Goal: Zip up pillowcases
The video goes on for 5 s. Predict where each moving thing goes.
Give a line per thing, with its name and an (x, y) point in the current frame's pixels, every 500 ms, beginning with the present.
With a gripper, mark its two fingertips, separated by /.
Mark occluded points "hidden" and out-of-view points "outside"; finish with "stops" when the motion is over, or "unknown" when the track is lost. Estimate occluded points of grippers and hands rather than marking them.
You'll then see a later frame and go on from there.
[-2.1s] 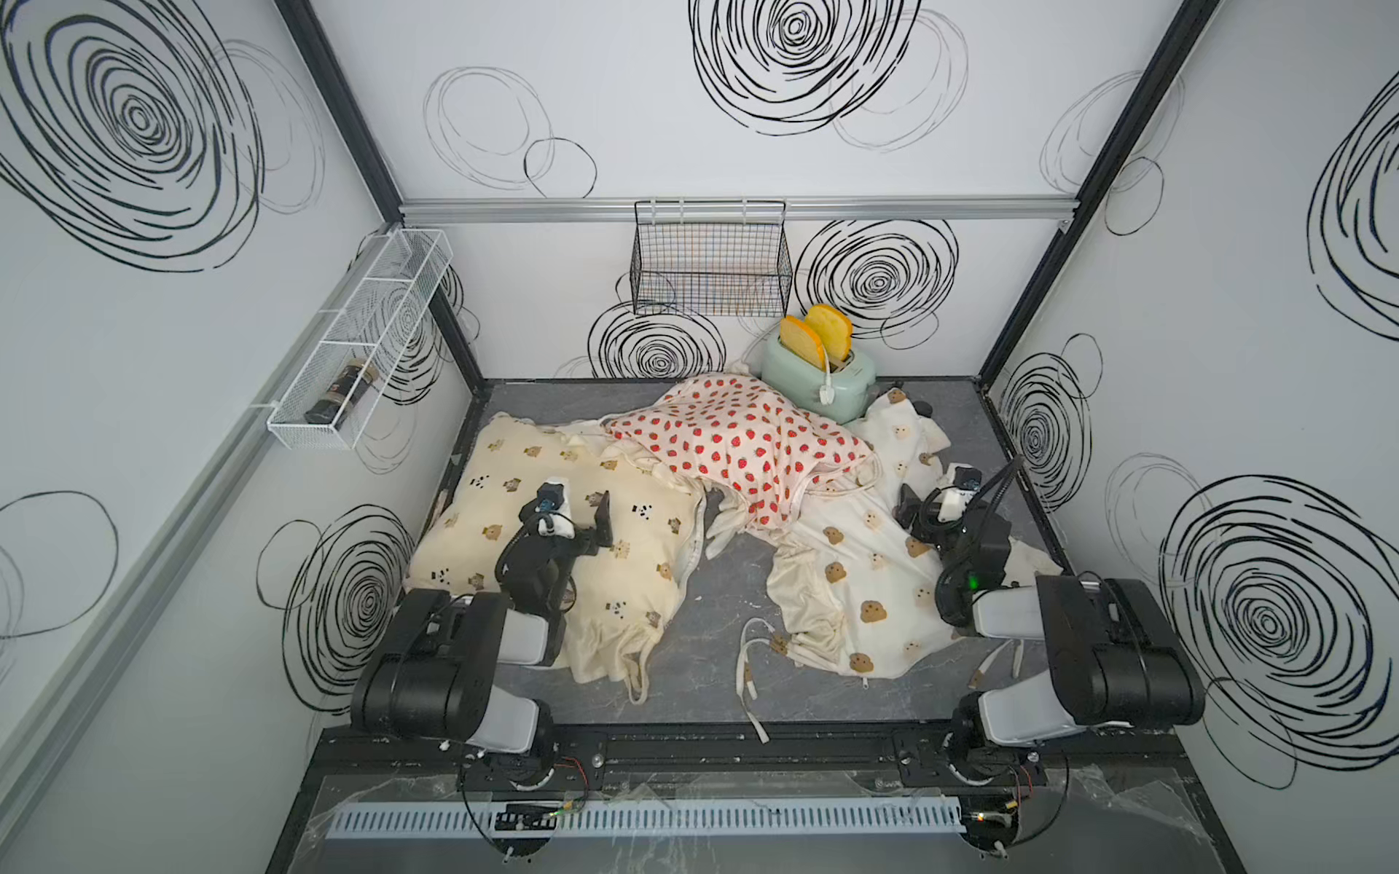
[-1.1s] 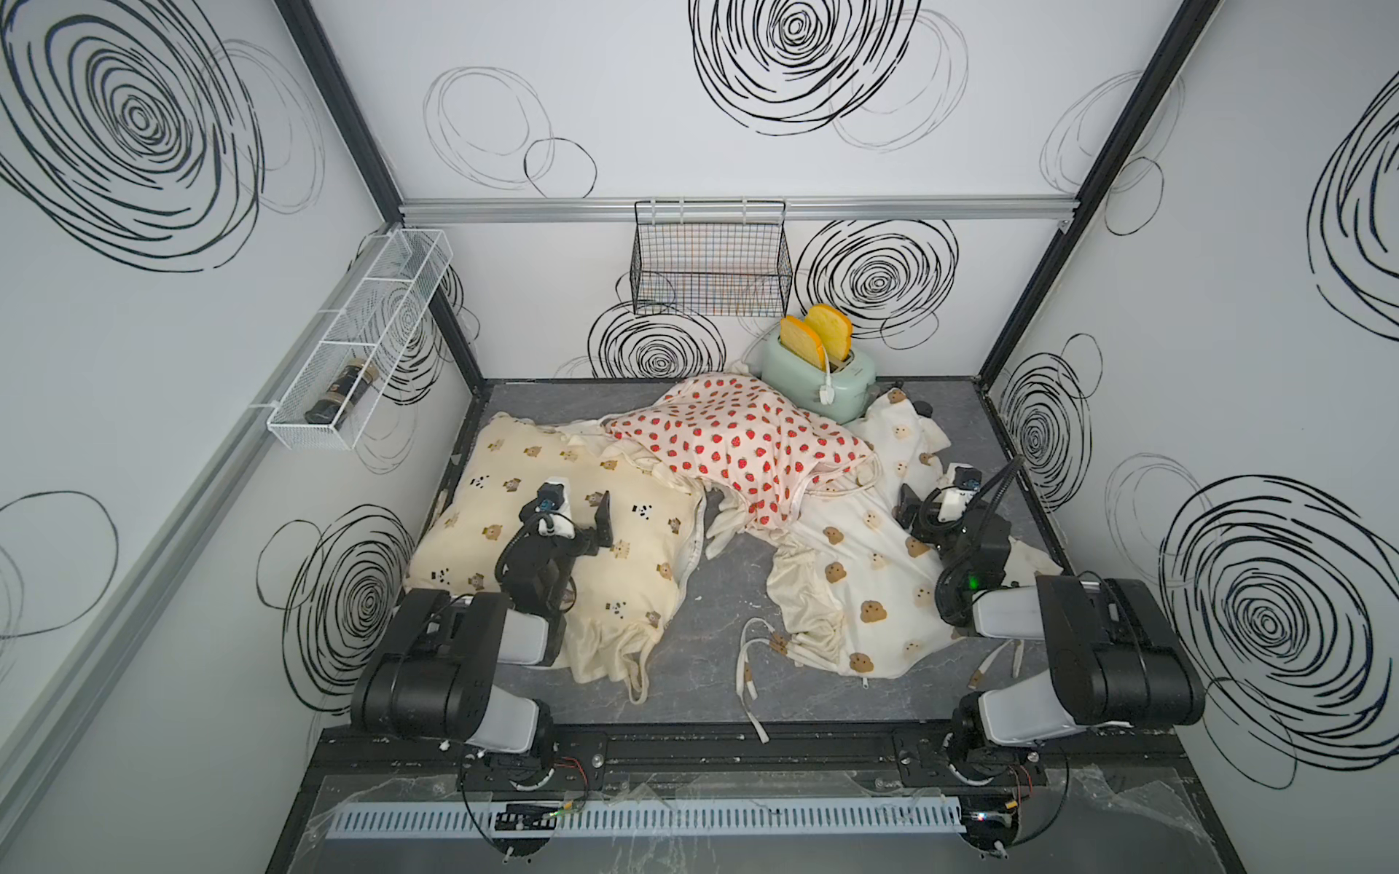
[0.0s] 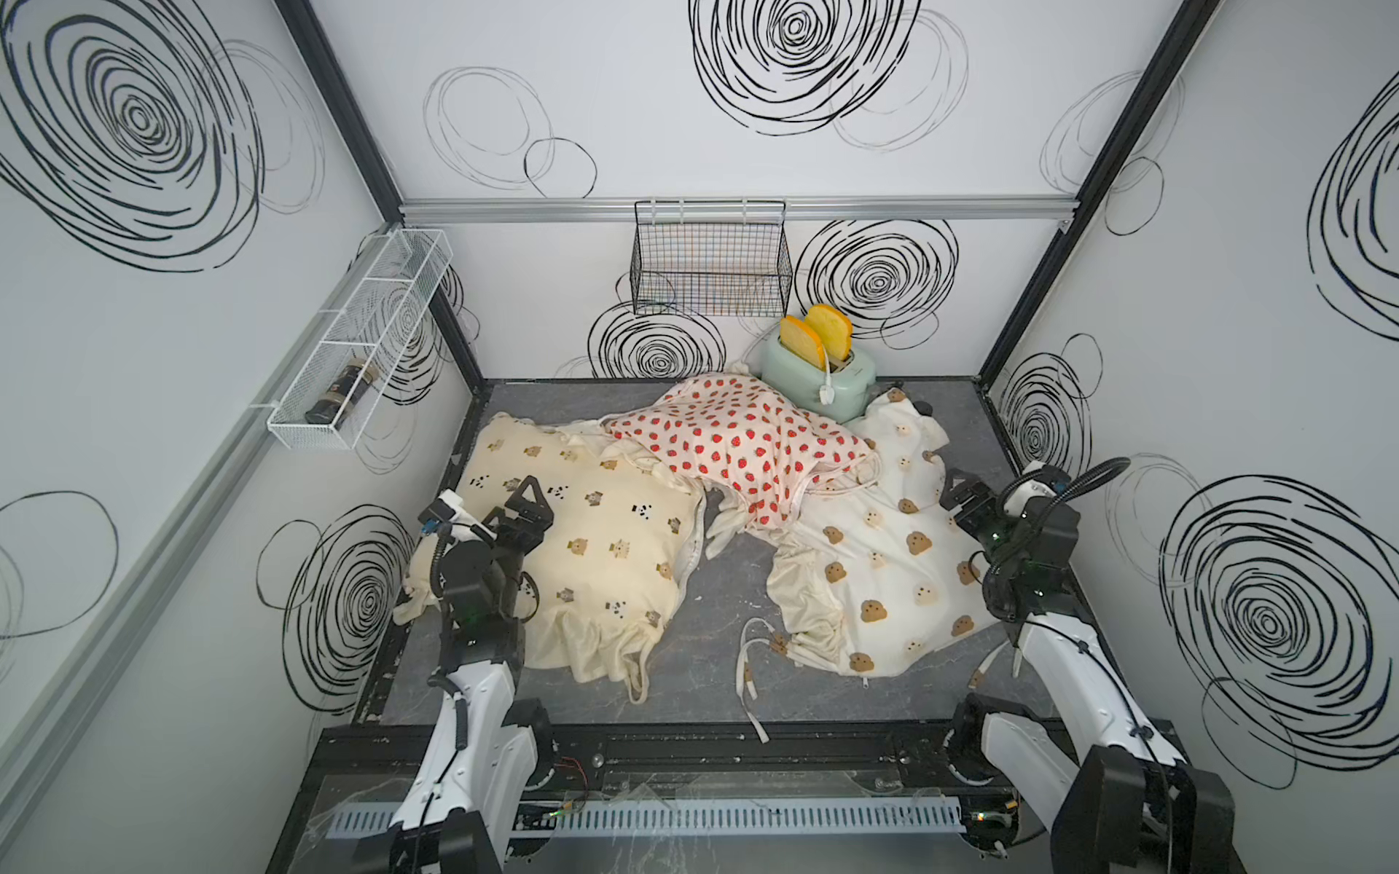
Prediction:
cream panda-print pillow: (566, 538) (566, 538) (566, 538) (566, 538) (559, 534) (566, 519) (576, 507) stops
red strawberry-print pillow: (739, 446) (739, 446) (739, 444) (739, 441) (740, 441) (749, 444) (758, 446) stops
left gripper: (494, 503)/(531, 476) (555, 522)/(592, 507) (571, 551)/(597, 548) (575, 564)/(599, 568) (571, 552)/(595, 557) (565, 531)/(588, 533) (558, 517)/(580, 523) (553, 521)/(574, 532) (571, 547)/(593, 560) (580, 560)/(601, 575) (598, 563)/(619, 578)
right gripper: (942, 500)/(962, 472) (822, 531)/(804, 494) (702, 533)/(697, 505) (658, 513)/(654, 492) (662, 514)/(658, 495) (672, 526)/(667, 507) (684, 530)/(675, 510) (706, 517)/(696, 496) (737, 493)/(732, 473) (734, 490)/(729, 465) (718, 532)/(710, 510)

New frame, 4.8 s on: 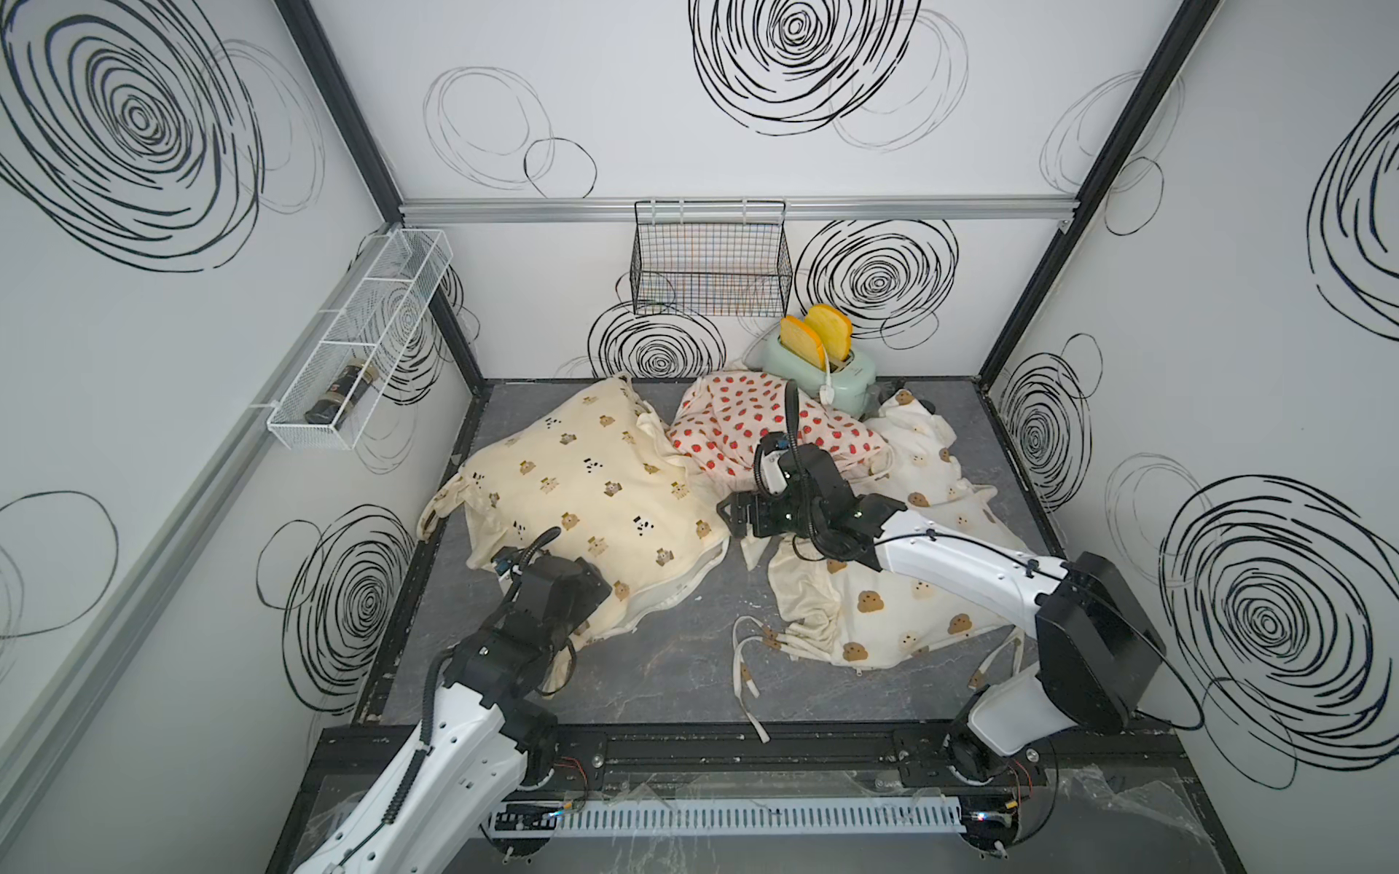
cream panda-print pillow: (586, 505) (584, 500) (579, 492) (566, 479) stops
left gripper: (581, 562)/(603, 577) (623, 566)/(643, 579) (597, 544)/(616, 562) (551, 540)/(571, 554) (568, 526)/(588, 544) (592, 519)/(612, 540) (586, 513)/(606, 536) stops
right gripper: (728, 529)/(719, 505) (704, 538)/(697, 518) (719, 505)/(717, 485) (722, 503)/(719, 485) (690, 520)/(685, 504) (677, 521)/(671, 507) (679, 530)/(672, 517) (685, 530)/(678, 516) (697, 519)/(690, 505) (684, 526)/(677, 510) (655, 535)/(648, 517)

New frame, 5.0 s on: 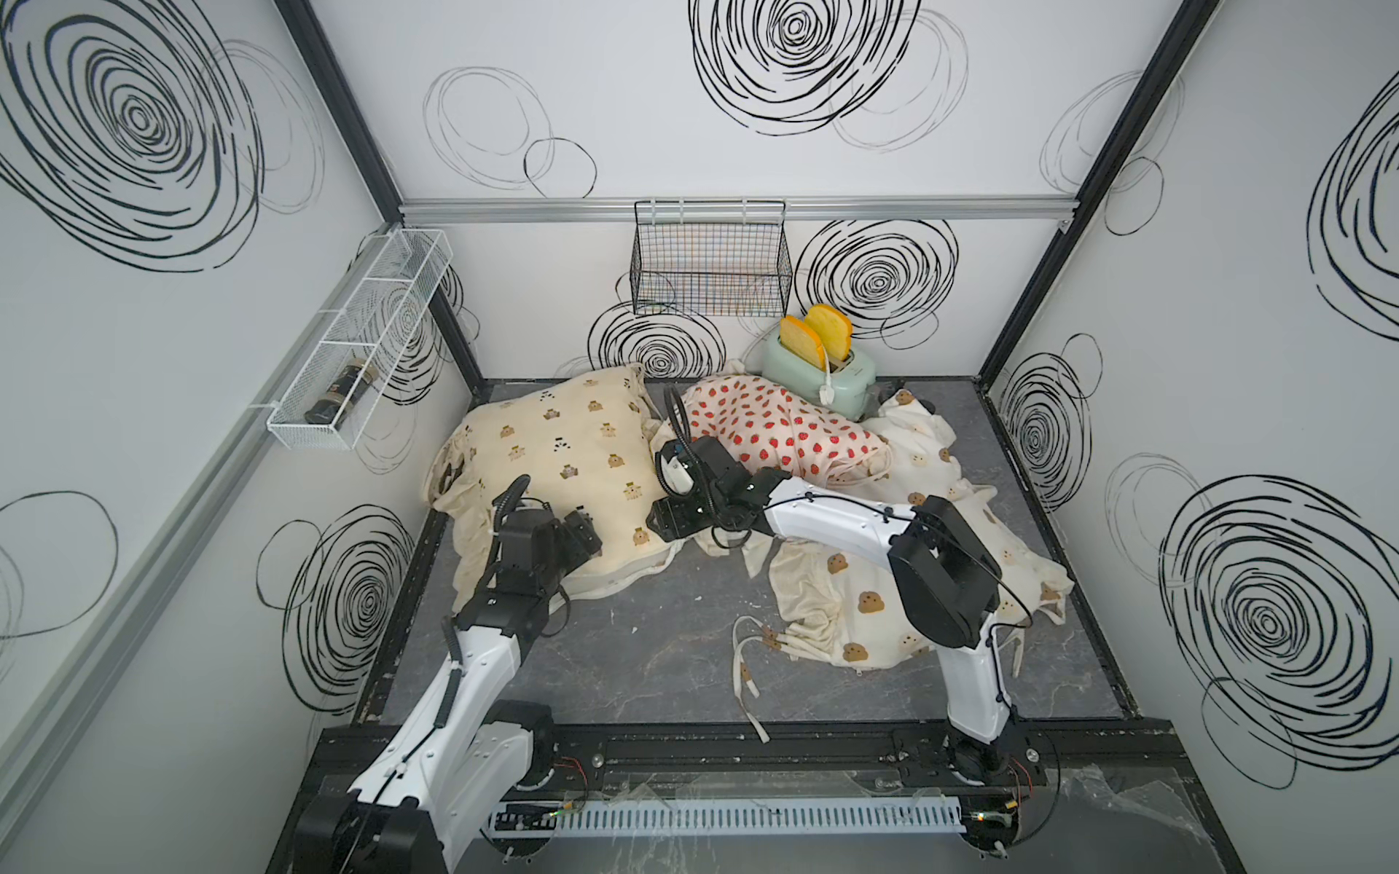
cream panda-print pillow: (555, 481) (555, 481) (560, 481) (580, 478) (588, 476) (585, 479) stops
left gripper: (579, 507)/(599, 531) (578, 511)/(599, 535) (581, 511)/(601, 535) (591, 501)/(608, 524) (614, 520)/(627, 544) (627, 534)/(637, 549) (642, 551)/(651, 560) (659, 569)/(670, 576) (664, 562)/(677, 565) (659, 552)/(672, 555) (657, 551)/(670, 551)

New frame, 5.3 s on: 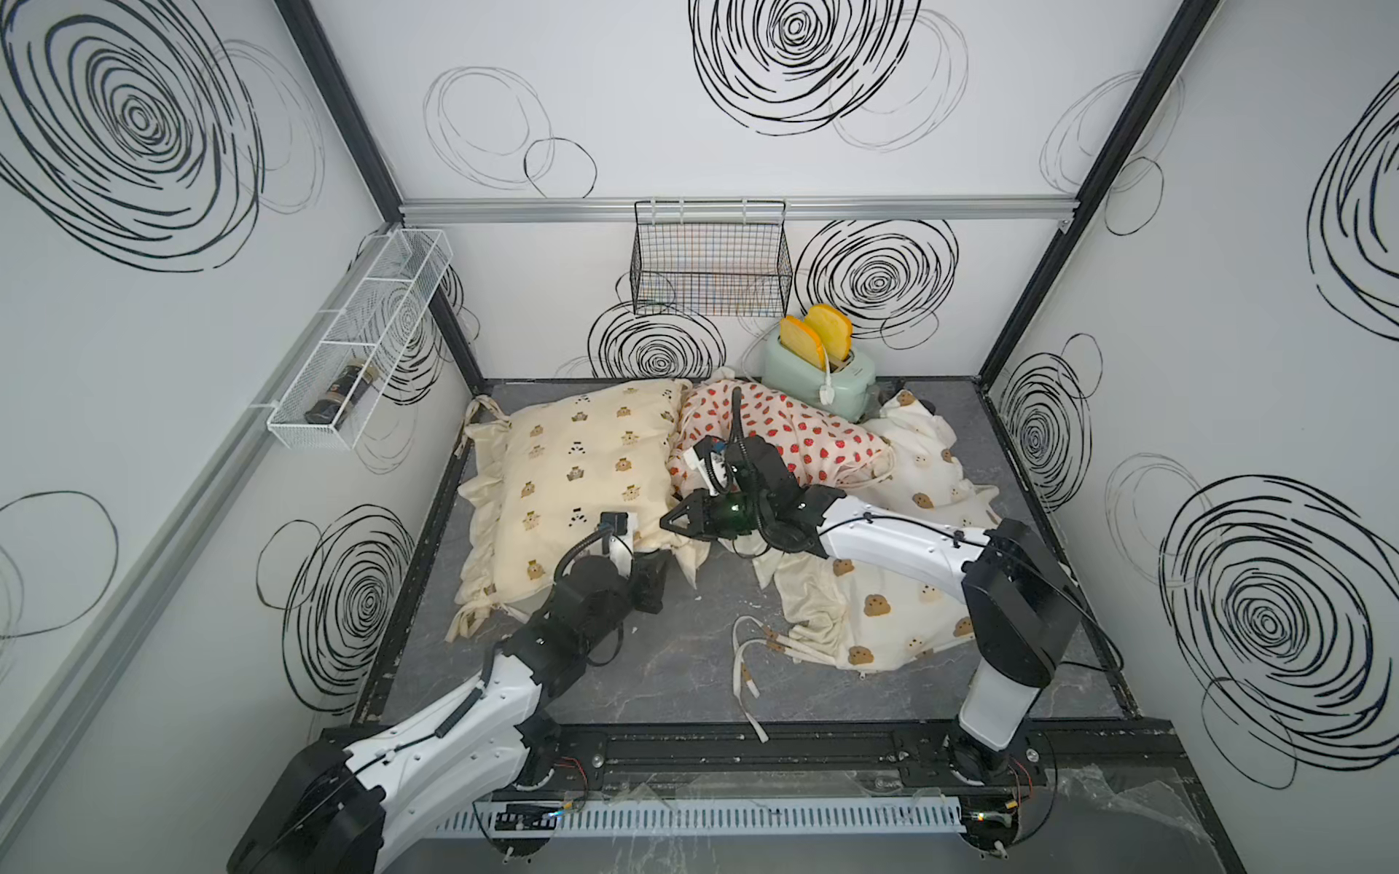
left gripper: (656, 551)/(669, 551) (662, 551)/(671, 551) (659, 552)/(668, 552) (658, 553)/(667, 553) (660, 553)/(668, 553) (661, 552)/(670, 553) (660, 551)/(669, 553) (644, 556)/(653, 558) (624, 558)/(633, 562) (589, 556)/(597, 562) (556, 556)/(564, 563)
right gripper: (662, 529)/(658, 520) (662, 529)/(658, 520) (662, 527)/(658, 518) (696, 544)/(690, 532) (686, 559)/(681, 547) (679, 556)/(674, 546) (680, 547)/(676, 538) (690, 535)/(687, 526) (703, 521)/(701, 512) (707, 503)/(705, 494) (710, 487)/(707, 478)

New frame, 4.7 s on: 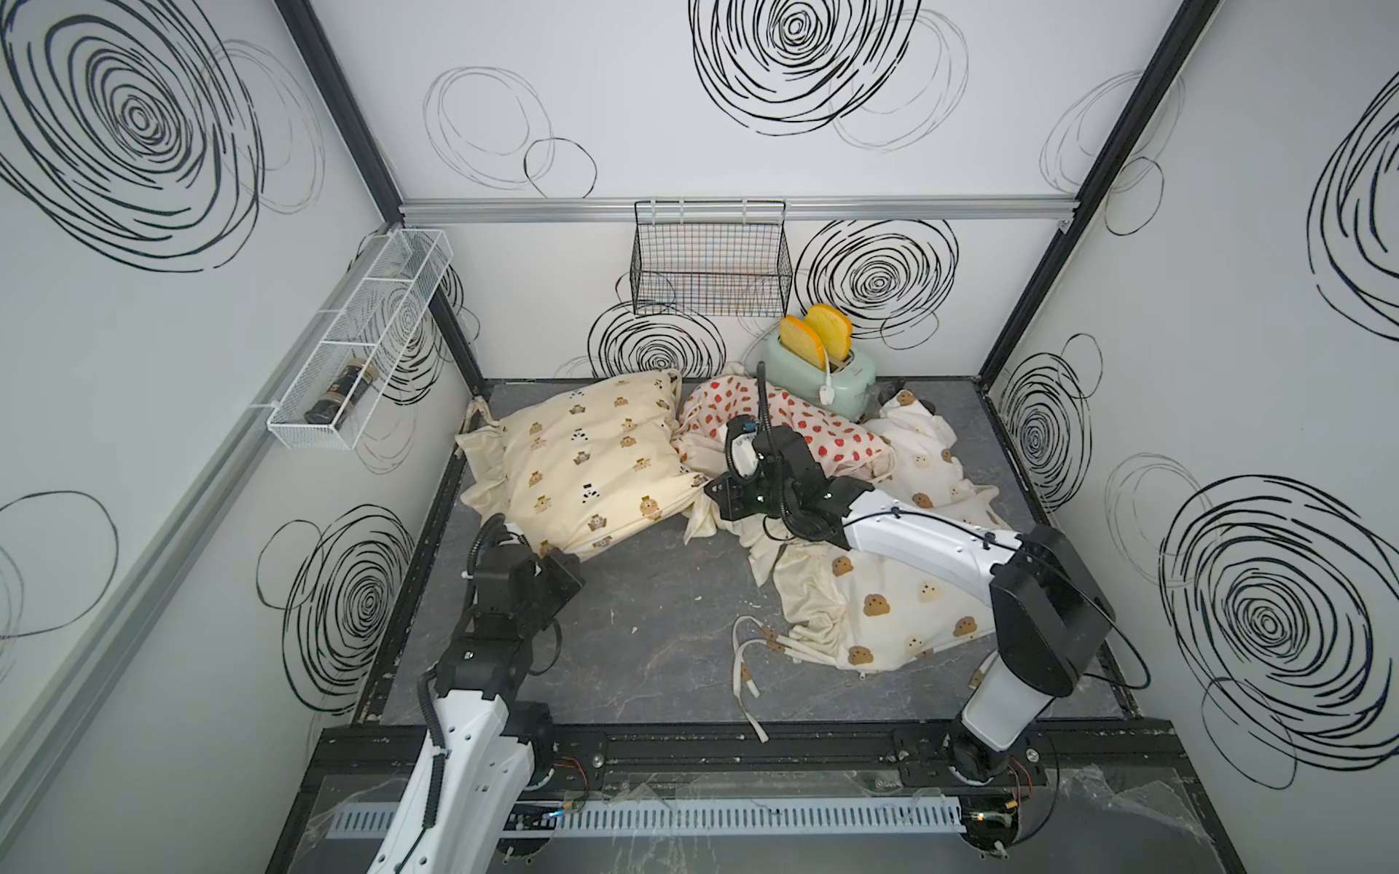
cream panda-print pillow: (581, 463) (581, 459) (581, 461) (578, 468) (577, 476) (574, 476) (569, 473) (548, 475) (536, 474) stops
red strawberry-print pillow: (776, 441) (776, 439) (776, 439) (774, 441) (772, 443) (766, 445) (762, 447) stops
left gripper: (568, 555)/(577, 562) (544, 557)/(553, 564) (516, 564)/(525, 570) (509, 560)/(520, 569) (510, 524)/(533, 540) (621, 508)/(640, 529) (680, 501)/(694, 523) (632, 504)/(648, 527) (657, 511)/(673, 534) (734, 507)/(754, 527) (761, 509)/(779, 530)
right gripper: (706, 494)/(704, 485) (713, 481)/(710, 472) (717, 476)/(715, 468) (706, 485)/(703, 476) (691, 518)/(688, 505) (746, 532)/(731, 505) (785, 534)/(767, 502) (802, 526)/(784, 492) (845, 480)/(830, 447) (881, 456)/(870, 432) (875, 451)/(864, 427)

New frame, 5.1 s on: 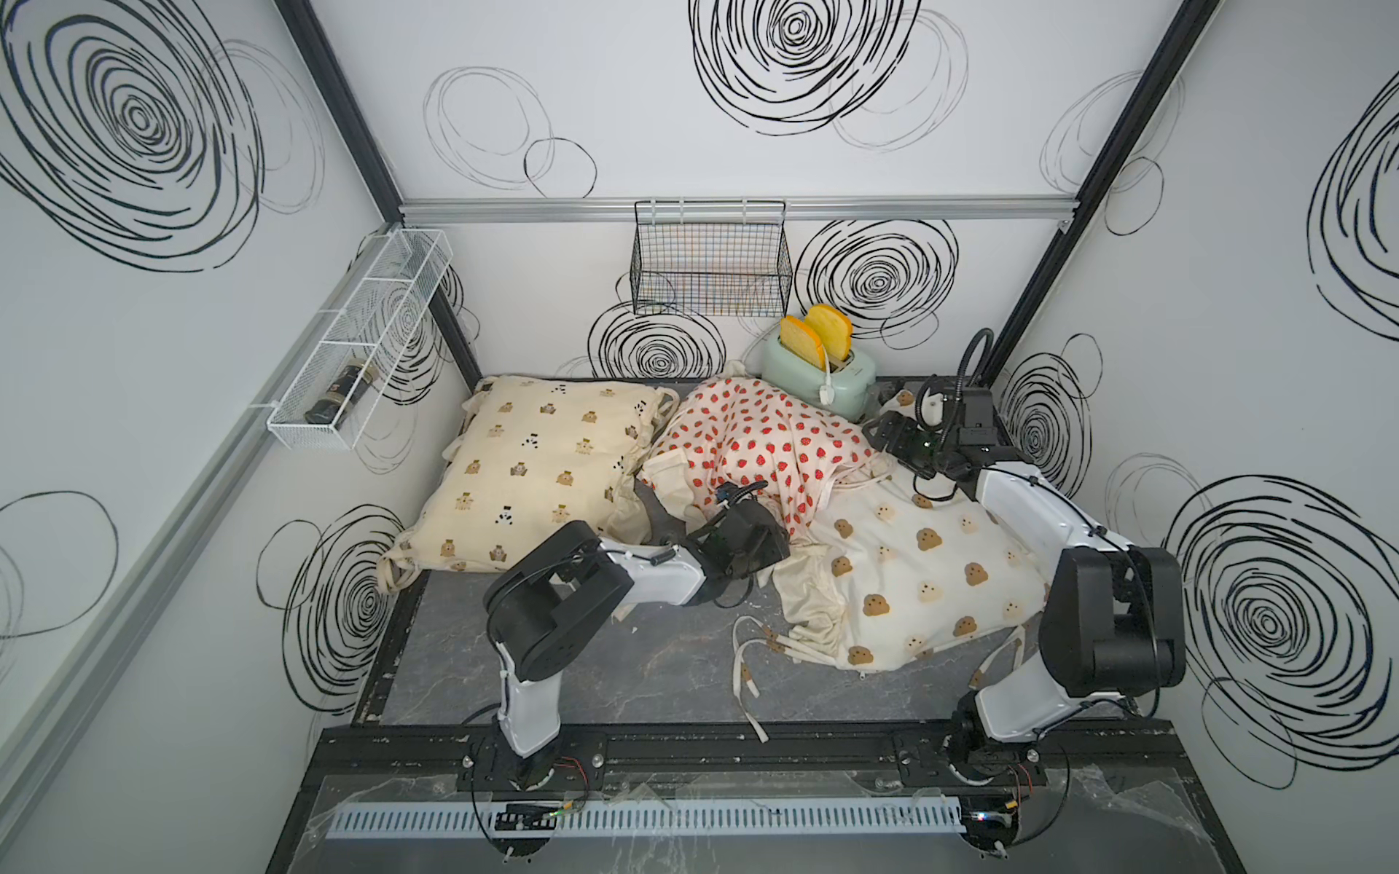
left gripper: (765, 509)/(783, 531) (738, 495)/(756, 519) (683, 479)/(698, 492) (658, 515)/(669, 518) stops
right gripper: (874, 450)/(863, 426) (872, 450)/(861, 428) (845, 463)/(834, 440) (809, 504)/(798, 476) (764, 582)/(743, 554) (738, 578)/(721, 551) (730, 571)/(717, 546) (718, 560)/(707, 544) (710, 544)/(703, 532) stops

